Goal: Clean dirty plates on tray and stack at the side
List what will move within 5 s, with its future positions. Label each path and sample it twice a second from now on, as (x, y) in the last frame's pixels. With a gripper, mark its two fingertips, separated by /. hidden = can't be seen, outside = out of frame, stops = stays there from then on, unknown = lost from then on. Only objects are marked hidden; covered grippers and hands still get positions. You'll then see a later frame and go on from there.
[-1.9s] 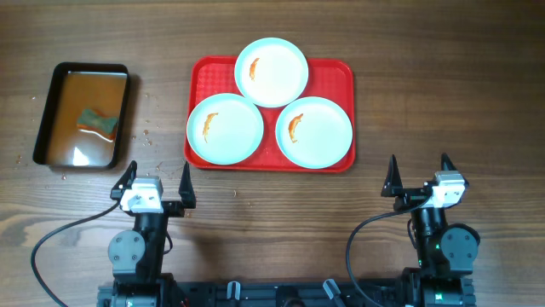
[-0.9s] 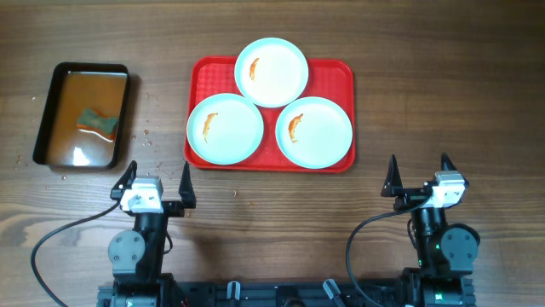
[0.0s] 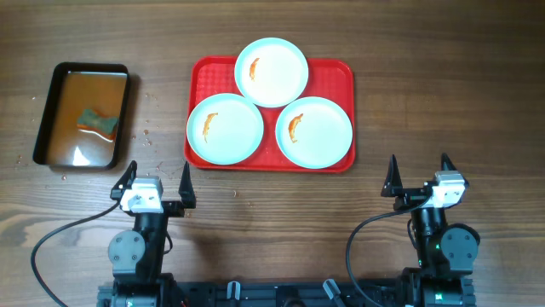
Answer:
robot's left gripper: (137, 162)/(184, 163) (137, 162)/(184, 163) (137, 162)/(184, 163) (180, 159)/(219, 178) (179, 148)/(212, 169) (145, 115)/(183, 94) (84, 127)/(102, 96) (97, 132)/(107, 111) (108, 132)/(114, 121) (107, 133)/(107, 132) (91, 128)/(92, 127)

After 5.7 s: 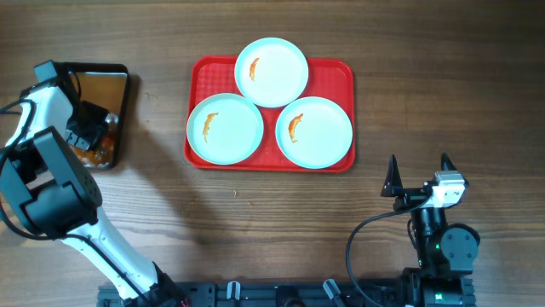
green and orange sponge: (97, 136) (96, 136) (95, 136) (95, 134) (96, 132) (96, 130) hidden (87, 110) (69, 104) (66, 106) (49, 81)
robot's left gripper: (104, 139)/(104, 138) (81, 151)/(100, 118) (76, 136)/(85, 122) (79, 140)/(88, 126) (75, 149)/(94, 120) (99, 135)/(99, 135) (59, 86)/(59, 86) (98, 105)/(98, 105) (76, 100)/(76, 100) (68, 89)/(67, 89) (64, 84)/(64, 84)

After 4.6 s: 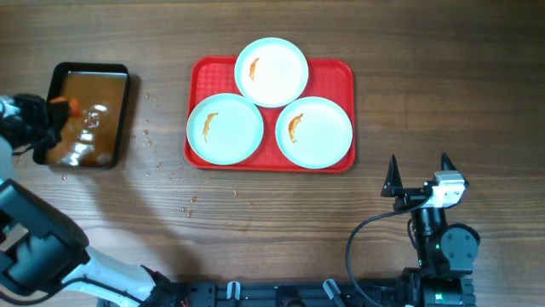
green and orange sponge: (66, 107) (44, 75) (74, 101) (72, 93) (80, 106) (79, 111) (92, 97) (146, 68) (228, 130) (233, 133) (234, 134)
robot's left gripper: (72, 103)/(72, 103) (54, 74)/(54, 74) (85, 101)/(85, 100) (90, 105)/(90, 105) (90, 118)/(91, 117) (86, 120)/(86, 120) (96, 106)/(96, 106) (177, 80)/(177, 80) (227, 125)/(239, 121) (191, 100)/(228, 85) (156, 137)/(189, 108)
robot's right gripper: (393, 156)/(441, 154) (393, 156)/(441, 154) (393, 156)/(441, 154) (393, 156)/(441, 154) (393, 156)/(441, 154) (393, 156)/(441, 154) (393, 156)/(441, 154) (393, 156)/(441, 154) (393, 156)/(441, 154) (393, 156)/(441, 154) (388, 168)/(418, 145)

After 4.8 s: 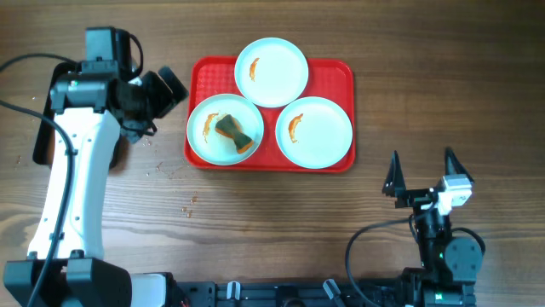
green and orange sponge: (233, 134) (234, 134) (234, 134) (234, 134) (236, 135) (236, 136) (236, 137) (229, 138) (216, 139) (204, 141) (230, 126)
robot's left gripper: (151, 124)/(185, 94) (156, 142)/(189, 113) (156, 146)/(189, 117) (156, 154)/(190, 125) (156, 154)/(190, 125) (190, 147)/(207, 134) (218, 142)/(241, 121) (231, 136)/(231, 136) (237, 134)/(237, 134) (192, 133)/(192, 133) (234, 117)/(235, 117)
robot's right gripper: (393, 152)/(442, 146) (401, 176)/(431, 136) (280, 92)/(314, 79) (251, 118)/(262, 114) (260, 119)/(269, 116) (259, 120)/(259, 120) stops

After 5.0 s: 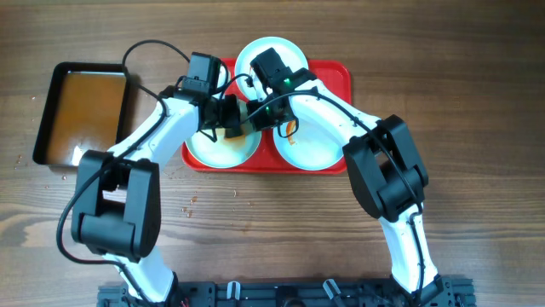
green and orange sponge: (232, 126) (213, 126) (219, 128) (210, 135) (187, 127) (178, 120) (180, 123) stops
pale blue plate: (223, 132) (222, 132) (220, 133) (217, 134) (221, 132) (248, 97) (250, 78) (256, 115) (245, 129) (228, 132) (217, 133)
robot's left gripper: (233, 116)/(233, 116) (209, 116)/(209, 116) (204, 110)/(204, 110) (204, 130)/(204, 130) (175, 114)/(175, 114) (172, 113)/(172, 113) (176, 117)/(176, 117) stops
robot's right gripper: (257, 122)/(257, 122) (256, 122)/(257, 122) (254, 123)/(254, 123) (254, 123)/(254, 123) (255, 125)/(255, 124) (280, 75)/(281, 75) (252, 57)/(253, 56) (253, 80)/(253, 80) (280, 93)/(308, 87) (244, 134)/(272, 123) (234, 116)/(257, 110)

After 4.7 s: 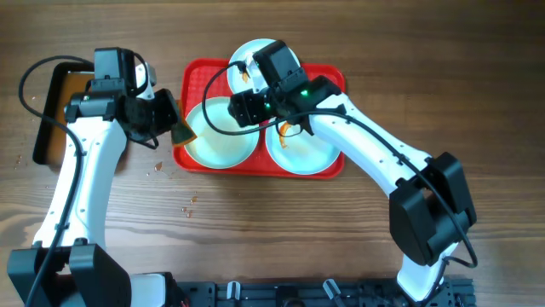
pale blue plate: (221, 133) (214, 133) (208, 134) (207, 138) (284, 72) (349, 70) (405, 88) stops
pale blue plate: (264, 73) (264, 73) (264, 73) (264, 73) (264, 73) (264, 73) (264, 73) (261, 74) (236, 87) (221, 112) (220, 133)
robot's right gripper: (230, 110)/(255, 100) (238, 123)/(261, 118) (235, 132)/(247, 128) (242, 128)/(243, 128) (313, 60)/(313, 60) (450, 84)/(450, 84) (360, 68)/(388, 85) (277, 79)/(311, 83) (258, 96)/(265, 96) (252, 132)/(258, 130) (247, 117)/(258, 113)

